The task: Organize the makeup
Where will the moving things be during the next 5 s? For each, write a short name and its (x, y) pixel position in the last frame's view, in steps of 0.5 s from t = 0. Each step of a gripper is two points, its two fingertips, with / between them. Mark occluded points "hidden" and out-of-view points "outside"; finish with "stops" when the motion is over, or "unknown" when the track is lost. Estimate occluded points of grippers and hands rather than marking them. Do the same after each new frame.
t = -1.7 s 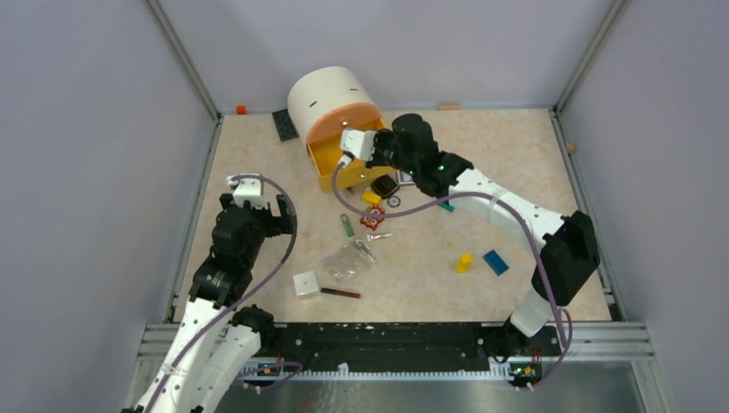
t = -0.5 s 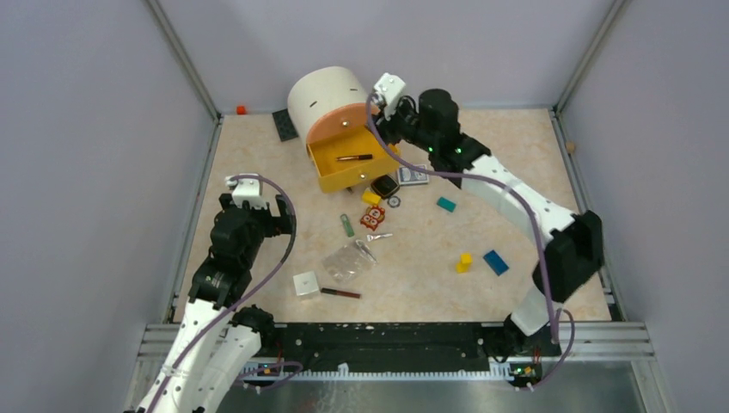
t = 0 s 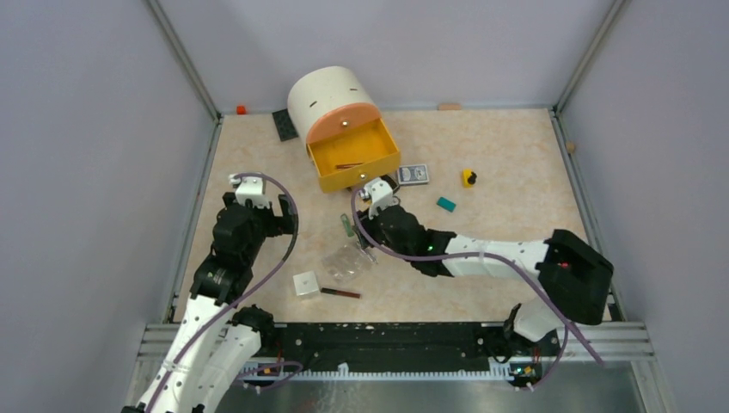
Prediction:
green cosmetic tube: (347, 225) hidden hidden hidden (339, 240) (340, 163) (341, 156) (337, 154) (336, 150) (339, 155) (342, 158)
robot's left gripper: (259, 205)/(293, 206) (259, 205)/(294, 206) (260, 205)/(295, 206) (261, 204)/(296, 206) (262, 204)/(296, 206) (261, 204)/(295, 206) (260, 204)/(294, 206) (259, 204)/(294, 206) (259, 204)/(294, 205) (280, 190)/(311, 187) (334, 186)/(363, 176)
robot's right gripper: (354, 226)/(368, 217) (338, 227)/(352, 219) (340, 231)/(353, 223) (347, 232)/(351, 230) (345, 243)/(346, 238) (353, 157)/(353, 151) (348, 164)/(347, 159) (347, 162)/(346, 147) (381, 134)/(396, 120) (398, 210)/(417, 203) (356, 282)/(365, 267)

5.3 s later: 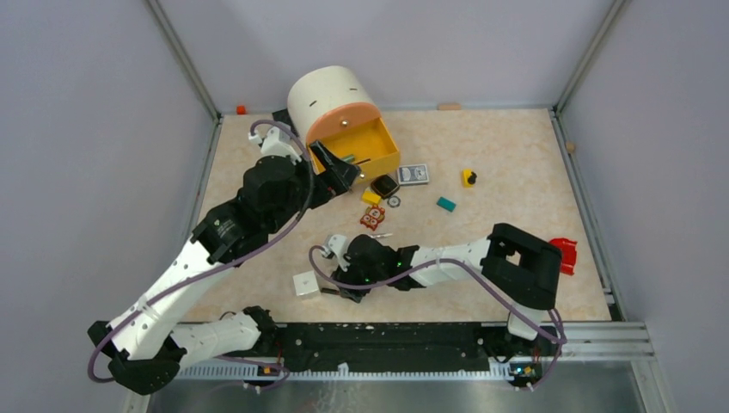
clear plastic packet: hidden hidden hidden hidden hidden (376, 231) (368, 217) (360, 225) (358, 226) (355, 228) hidden
red lip gloss with black cap: (341, 293) (341, 293) hidden (362, 248) (365, 236) (368, 216) (362, 197) (357, 203) (360, 212) (364, 222) (372, 230)
robot's left gripper: (330, 183)/(358, 168) (315, 182)/(342, 167) (314, 182)/(342, 167) (264, 195)/(299, 192) (251, 214)/(288, 210) (254, 217)/(291, 215) (312, 208)/(341, 229) (342, 208)/(365, 233) (344, 210)/(363, 230) (354, 217)/(354, 217) (337, 213)/(337, 213)
robot's right gripper: (341, 294)/(348, 280) (337, 291)/(342, 280) (341, 289)/(342, 287) (348, 270)/(349, 269) (367, 234)/(368, 233) (370, 216)/(370, 215) (361, 194)/(362, 194) (355, 201)/(356, 200) (352, 211)/(353, 211) (361, 219)/(361, 218) (372, 228)/(373, 227)

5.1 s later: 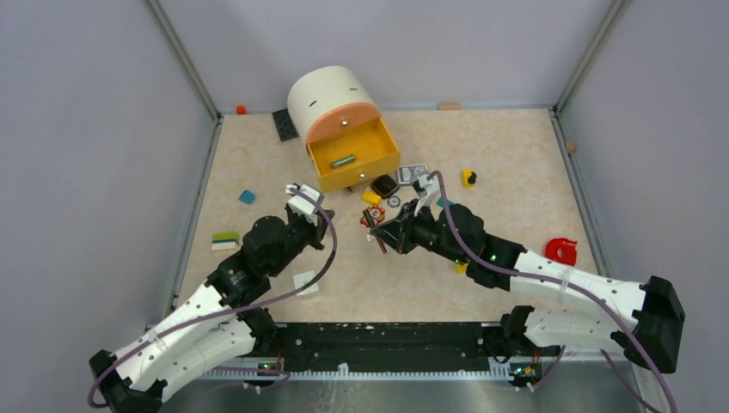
clear plastic packet: hidden (301, 234) hidden hidden hidden hidden hidden hidden hidden hidden (351, 165)
red lip gloss with black cap: (375, 232) (366, 198) hidden hidden hidden hidden (368, 149) (362, 152) stops
robot's left gripper: (334, 212)/(334, 212) (304, 210)/(304, 210) (288, 218)/(288, 218) (289, 218)/(289, 218) (296, 220)/(296, 220) (332, 192)/(332, 192) (370, 147)/(370, 147) (368, 124)/(368, 124) (351, 119)/(362, 133) (339, 125)/(363, 142) (313, 178)/(341, 190)
robot's right gripper: (374, 227)/(374, 227) (366, 196)/(367, 195) (365, 149)/(365, 147) (356, 148)/(356, 140) (366, 138)/(374, 127) (414, 193)/(423, 189) (439, 222)/(449, 219) (441, 232)/(451, 228) (443, 233)/(453, 230) (436, 237)/(449, 235) (418, 229)/(438, 226)

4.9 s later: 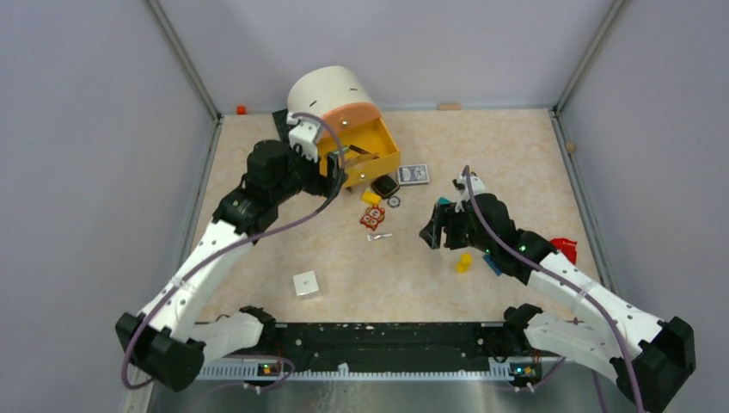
clear plastic packet: (351, 163) (354, 174) (357, 177) (361, 172) (362, 165) (362, 156) (359, 153) (354, 152) (352, 152) hidden hidden
robot's left gripper: (320, 164)/(347, 175) (326, 162)/(352, 182) (350, 149)/(368, 167) (356, 145)/(371, 162) (357, 149)/(364, 159) (363, 137)/(363, 137) (372, 116)/(372, 116) (344, 136)/(357, 139) (301, 124)/(334, 126) (336, 123)/(355, 132) (360, 141)/(360, 141)
robot's right gripper: (421, 232)/(443, 229) (415, 229)/(434, 229) (421, 235)/(440, 234) (422, 238)/(441, 237) (423, 238)/(441, 237) (423, 240)/(442, 239) (424, 245)/(443, 245) stops

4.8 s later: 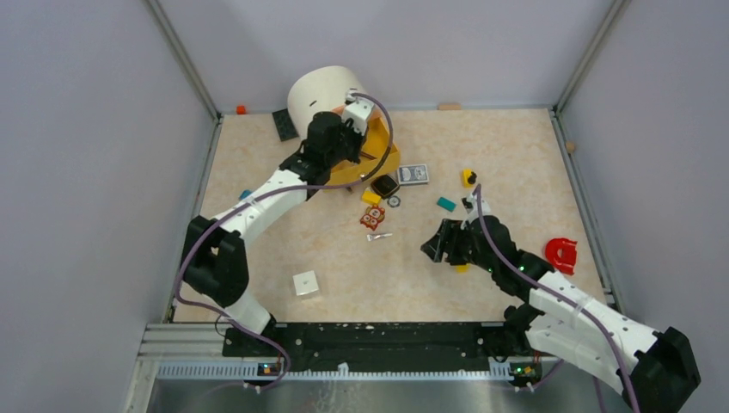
small silver cosmetic tube: (379, 236) (379, 236) (379, 236) (379, 236) (379, 236) (379, 236) (379, 236) (379, 236) (379, 236) (377, 232) (374, 212)
robot's left gripper: (365, 138)/(365, 138) (344, 152)/(344, 152) (331, 150)/(331, 150) (331, 146)/(331, 146) (322, 122)/(333, 125) (289, 149)/(320, 158) (269, 189)/(302, 193) (260, 192)/(294, 195) (261, 192)/(295, 195) (260, 193)/(295, 196) (251, 193)/(287, 194)
robot's right gripper: (423, 246)/(441, 246) (423, 247)/(441, 248) (423, 247)/(441, 248) (424, 248)/(442, 248) (424, 248)/(442, 248) (415, 238)/(434, 238) (383, 227)/(402, 216) (383, 249)/(385, 227) (384, 248)/(384, 231) (382, 243)/(382, 241) (374, 198)/(374, 196)

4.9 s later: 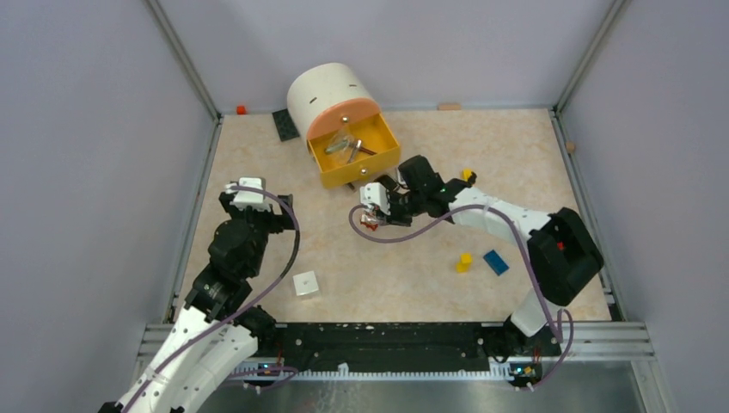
small silver cosmetic tube: (372, 220) (377, 188) (367, 177) (356, 165) (345, 153) (348, 153) stops
robot's left gripper: (255, 193)/(291, 195) (249, 194)/(285, 194) (251, 194)/(287, 195) (251, 194)/(287, 195) (252, 195)/(288, 196) (252, 195)/(288, 196) (253, 195)/(290, 196) (260, 194)/(296, 196) (268, 199)/(303, 203) (271, 195)/(306, 196) (288, 164)/(319, 157)
robot's right gripper: (379, 223)/(379, 220) (378, 183)/(378, 180) (365, 181)/(365, 179) (365, 173)/(365, 171) (363, 152)/(362, 147) (369, 156)/(372, 138) (387, 126)/(404, 114) (409, 177)/(439, 175) (419, 211)/(450, 212) (426, 228)/(457, 229) (427, 230)/(457, 229)

